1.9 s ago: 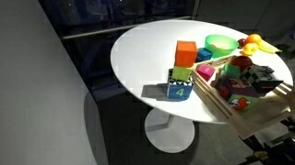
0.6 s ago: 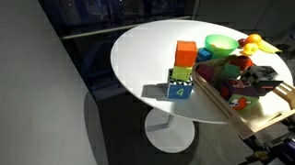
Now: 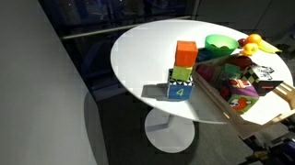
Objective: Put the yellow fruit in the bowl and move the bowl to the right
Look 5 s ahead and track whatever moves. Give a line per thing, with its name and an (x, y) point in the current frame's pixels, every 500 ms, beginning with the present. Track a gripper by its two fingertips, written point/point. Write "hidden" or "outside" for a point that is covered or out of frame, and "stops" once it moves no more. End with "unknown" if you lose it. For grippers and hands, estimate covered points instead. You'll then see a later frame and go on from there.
yellow fruit: (250, 49) (250, 49) (250, 49) (250, 49) (250, 49) (250, 49) (250, 49) (252, 46) (254, 44) (257, 36) (255, 28)
gripper: outside outside/(283, 5) (288, 11)/(269, 14) (287, 12)/(268, 15) (278, 23)/(261, 26) (269, 35)/(253, 39) (266, 41)/(250, 45) (261, 44)/(246, 48) (257, 46)/(247, 49) (263, 36)/(252, 39) (261, 26)/(249, 28)

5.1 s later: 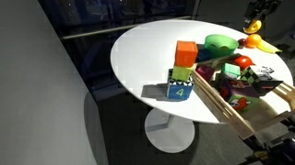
yellow fruit: (253, 27) (241, 28) (221, 41) (218, 44) (218, 44) (218, 44) (218, 44) (223, 44) (229, 44) (234, 44) (239, 44)
green bowl: (221, 46) (221, 46) (222, 45) (222, 45) (222, 45) (222, 45) (222, 45) (227, 45) (232, 44) (236, 45) (240, 45)
gripper: (258, 25)/(246, 28) (246, 27)/(234, 29) (242, 29)/(225, 32) (250, 29)/(231, 33) (252, 34)/(234, 38) (248, 39)/(230, 43) (249, 41)/(232, 45) (255, 42)/(237, 46) (262, 42)/(243, 47) (267, 43)/(248, 48) (270, 44)/(251, 50)

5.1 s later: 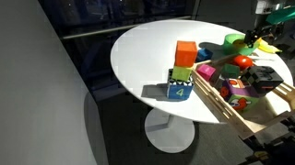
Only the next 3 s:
yellow fruit: (239, 44) (244, 46) (249, 47) (254, 48) (256, 49) (258, 50) (260, 51)
green bowl: (241, 45) (245, 47) (250, 48) (254, 50) (256, 50) (258, 51) (260, 51)
gripper: (270, 45)/(251, 50) (274, 46)/(256, 51) (281, 47)/(262, 53) (285, 49)/(267, 55) (288, 50)/(271, 57) (290, 45)/(274, 52) (290, 38)/(276, 45)

